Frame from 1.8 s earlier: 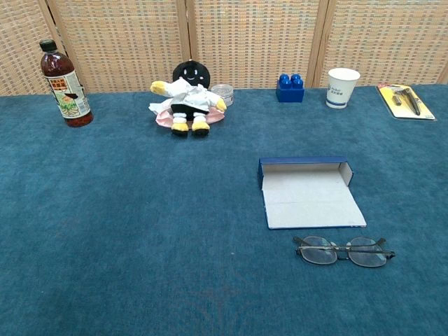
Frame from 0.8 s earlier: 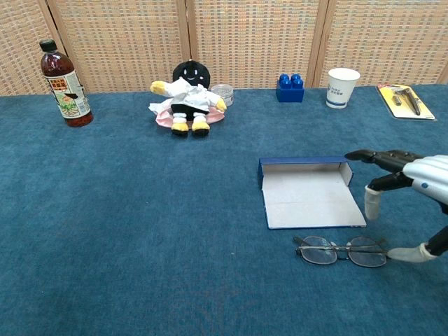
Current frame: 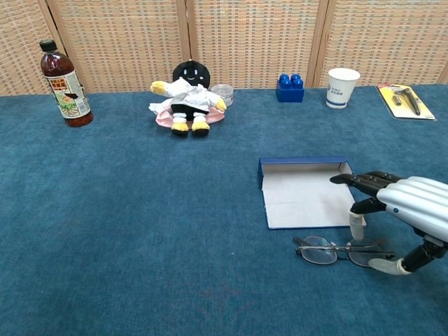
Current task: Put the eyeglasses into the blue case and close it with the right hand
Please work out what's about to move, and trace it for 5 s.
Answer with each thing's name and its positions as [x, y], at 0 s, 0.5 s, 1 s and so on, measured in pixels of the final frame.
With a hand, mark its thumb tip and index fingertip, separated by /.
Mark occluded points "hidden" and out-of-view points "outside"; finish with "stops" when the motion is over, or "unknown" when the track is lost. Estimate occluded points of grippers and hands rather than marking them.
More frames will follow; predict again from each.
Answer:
dark-framed eyeglasses: [344, 251] [344, 251] [342, 246] [333, 212] [323, 193] [310, 185] [305, 176] stops
right robot hand: [370, 262]/[358, 239] [363, 256]/[360, 245] [356, 255]/[360, 246] [341, 222]/[346, 214] [327, 201]/[333, 193] [317, 193]/[322, 186] [312, 182]/[317, 175] [315, 182]/[311, 172] [317, 177]/[311, 165] [317, 170]/[298, 132] [328, 198]/[291, 141]

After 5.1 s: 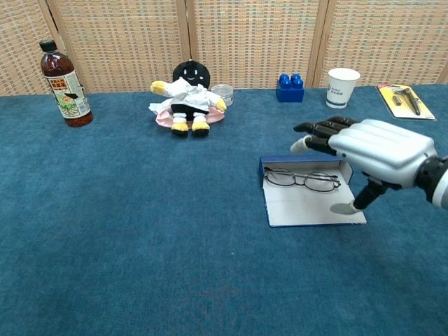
dark-framed eyeglasses: [302, 179] [302, 179] [302, 179] [302, 179] [299, 173] [298, 169] [299, 168] [310, 174] [334, 190] [333, 196] [331, 198]
blue glasses case: [311, 190] [311, 190] [311, 190] [310, 189] [307, 178] [305, 169] [306, 171] [316, 174] [339, 189] [338, 196] [336, 196]
right robot hand: [331, 208]/[291, 150] [324, 221]/[299, 187] [321, 228]/[299, 199] [318, 228]/[302, 204] [311, 208]/[300, 191] [306, 191]/[298, 177] [308, 188]/[301, 175] [324, 185]/[316, 173] [354, 195]/[344, 182] [354, 200]/[342, 189] [350, 197]/[338, 186]

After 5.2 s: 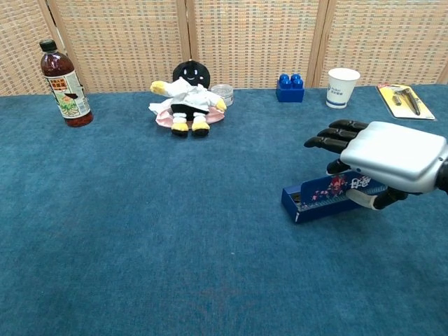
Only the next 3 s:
right robot hand: [346, 193]/[335, 181] [336, 185]/[323, 175] [331, 185]/[306, 164] [335, 197]/[292, 151] [346, 217]/[289, 164] [339, 216]/[299, 183] [339, 213]/[307, 185]

